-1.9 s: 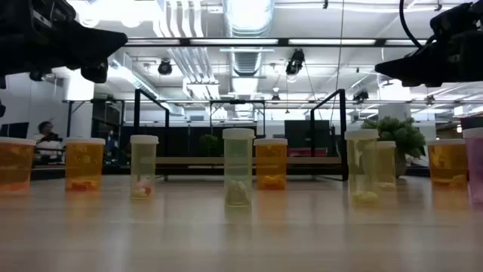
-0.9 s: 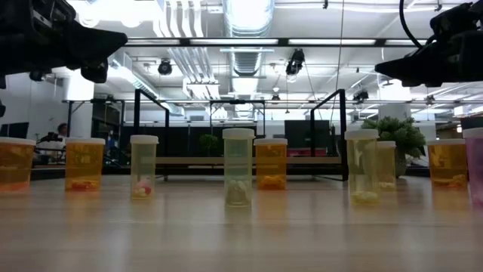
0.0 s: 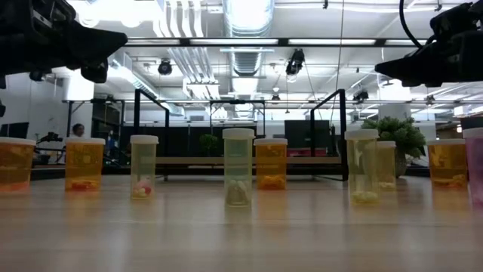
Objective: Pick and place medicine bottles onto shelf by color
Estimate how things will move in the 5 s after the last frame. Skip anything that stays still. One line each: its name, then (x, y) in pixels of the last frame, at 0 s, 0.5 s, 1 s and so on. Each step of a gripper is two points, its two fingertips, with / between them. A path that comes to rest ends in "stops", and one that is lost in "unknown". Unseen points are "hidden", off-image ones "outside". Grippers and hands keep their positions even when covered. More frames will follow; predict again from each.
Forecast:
robot's left gripper: (126, 47)/(126, 47) (126, 47)/(126, 47) (126, 47)/(126, 47) (126, 47)/(126, 47) (117, 7)/(117, 7) outside outside outside stops
robot's right gripper: (374, 87)/(373, 87) (374, 87)/(373, 87) (374, 87)/(373, 87) (374, 87)/(373, 87) (372, 77)/(372, 78) (372, 39)/(372, 40) (376, 18)/(375, 18) (370, 26)/(370, 27) (347, 24)/(347, 25) outside outside

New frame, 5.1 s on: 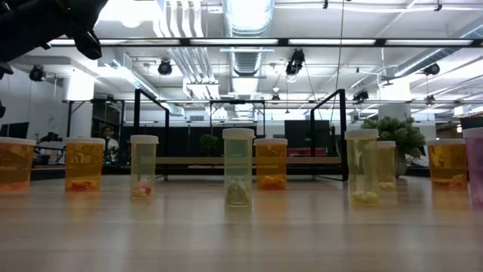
robot's right gripper: outside outside outside outside (269, 18)/(263, 22) (272, 14)/(263, 16) (277, 14)/(270, 19) (270, 14)/(266, 22) (268, 14)/(268, 14) outside outside/(253, 8)

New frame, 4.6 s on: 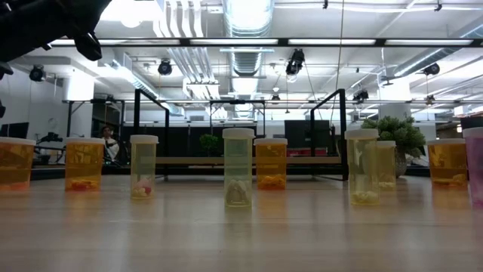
orange pill bottle with white cap: (271, 164) (271, 164) (271, 164) (271, 164) (271, 164) (271, 164) (271, 164) (271, 164) (271, 164) (232, 92) (235, 130)
robot's right gripper: outside (257, 3)/(256, 25) (290, 68)/(279, 81) (290, 64)/(279, 79) (279, 91)/(275, 100) (285, 118)/(280, 124) (273, 139)/(271, 138) (269, 146)/(268, 145) (267, 144)/(267, 144) (228, 75)/(232, 78) (229, 119)/(234, 118)

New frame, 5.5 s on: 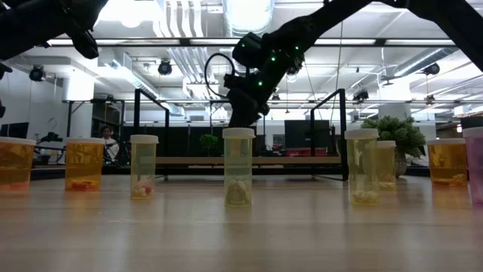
robot's left gripper: outside outside outside outside outside outside outside (31, 45)/(31, 45) (83, 69)/(84, 69) (146, 103)/(139, 96) (152, 124)/(148, 126)
robot's right gripper: (228, 133)/(234, 133) (228, 125)/(236, 125) (247, 59)/(251, 65) (296, 31)/(293, 38) (319, 29)/(316, 35) (326, 22)/(322, 28) (328, 25)/(324, 30) stops

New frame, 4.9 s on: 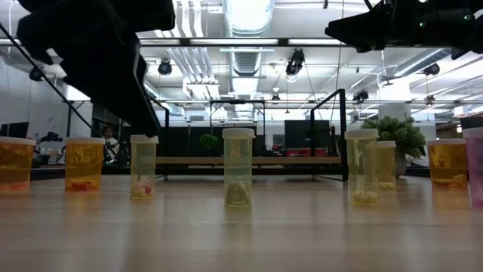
pale yellow bottle with red and white pills: (143, 167) (143, 167) (142, 167) (181, 130) (195, 116) (191, 122) (190, 123) (181, 125) (180, 135) (178, 140) (178, 141)
robot's left gripper: (153, 123)/(149, 124) (146, 137)/(140, 141) (144, 137)/(140, 139) (190, 97)/(194, 95) (191, 106)/(197, 105) (187, 110)/(192, 110) (186, 111)/(191, 111) (178, 114)/(183, 114) (176, 124)/(182, 125) stops

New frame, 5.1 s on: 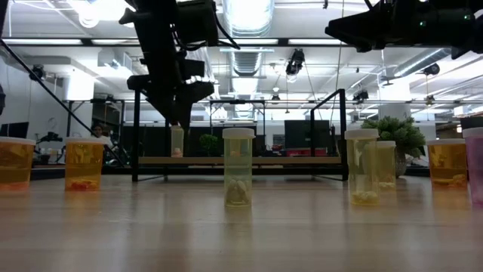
robot's left gripper: (176, 124)/(185, 126) (193, 103)/(200, 102) (199, 77)/(199, 77) (182, 109)/(182, 109) (183, 115)/(183, 115) (182, 115)/(182, 115) (180, 119)/(180, 119) stops

